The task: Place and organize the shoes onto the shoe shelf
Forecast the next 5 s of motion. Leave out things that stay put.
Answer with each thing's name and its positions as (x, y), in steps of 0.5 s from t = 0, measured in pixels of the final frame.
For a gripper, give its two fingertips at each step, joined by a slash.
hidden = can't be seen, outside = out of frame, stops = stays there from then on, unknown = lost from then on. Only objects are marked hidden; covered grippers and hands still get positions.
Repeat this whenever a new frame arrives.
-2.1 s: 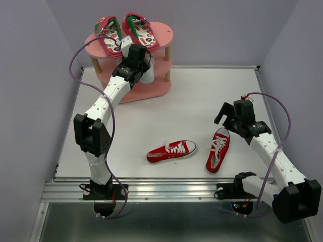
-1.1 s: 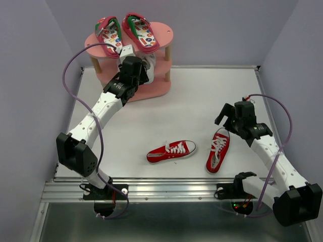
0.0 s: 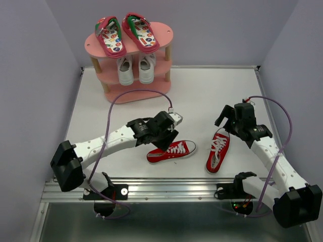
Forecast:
red sneaker: (172, 152) (171, 152) (165, 146) (145, 129) (156, 131) (159, 131) (159, 131) (156, 131) (142, 118) (132, 104) (128, 96)
robot's left gripper: (159, 140)/(168, 147) (161, 153)/(168, 159) (162, 150)/(162, 150) (153, 134)/(153, 134) (152, 135)/(163, 133) (149, 141)/(164, 140) (150, 144)/(162, 145) (157, 143)/(157, 143) (143, 124)/(143, 124) (137, 114)/(137, 114) (135, 104)/(135, 104)

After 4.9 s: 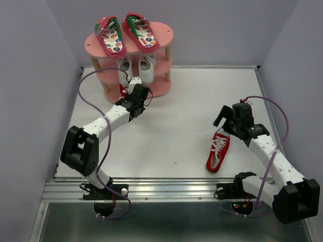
red sneaker: (128, 97) (129, 94) (131, 91) (132, 88) stops
red sneaker: (218, 150) (218, 150) (218, 150) (218, 150) (218, 150) (218, 150) (218, 150) (218, 150) (218, 150) (202, 141) (178, 137)
robot's left gripper: (135, 105)/(135, 105) (136, 103)/(136, 103) (135, 100)/(135, 100) (135, 97)/(135, 97) (132, 95)/(138, 95) (128, 94)/(137, 94) (128, 96)/(138, 96) (130, 102)/(139, 103) (129, 103)/(139, 103) (128, 103)/(138, 103) (123, 98)/(133, 97)
robot's right gripper: (214, 122)/(230, 130) (214, 123)/(230, 130) (214, 123)/(230, 130) (215, 123)/(230, 131) (215, 124)/(230, 131) (213, 126)/(229, 133) (214, 140)/(229, 151) (205, 150)/(222, 158) (209, 159)/(214, 161) (199, 147)/(199, 147) (176, 143)/(176, 142)

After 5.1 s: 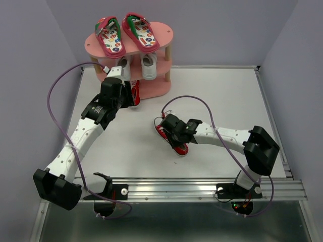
red sneaker: (171, 136) (171, 136) (171, 136) (171, 136) (175, 131) (167, 116) (158, 103) (149, 92) (147, 87) (147, 85) (148, 83)
robot's left gripper: (123, 98)/(133, 97) (123, 98)/(133, 97) (125, 98)/(134, 97) (125, 98)/(135, 97) (125, 98)/(135, 97) (123, 98)/(133, 96) (114, 90)/(124, 88) (106, 91)/(116, 88) (102, 95)/(113, 92) stops
robot's right gripper: (173, 143)/(178, 140) (170, 138)/(186, 132) (177, 150)/(190, 144) (180, 149)/(185, 147) (183, 143)/(184, 143) (177, 128)/(178, 128) (163, 117)/(164, 117) (155, 103)/(156, 103) (151, 97)/(151, 97) (150, 94)/(150, 94) (148, 92)/(153, 91)

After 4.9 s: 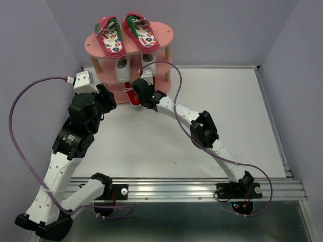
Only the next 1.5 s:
robot's right gripper: (147, 92)/(152, 92) (148, 93)/(154, 92) (152, 99)/(165, 98) (188, 116)/(206, 118)

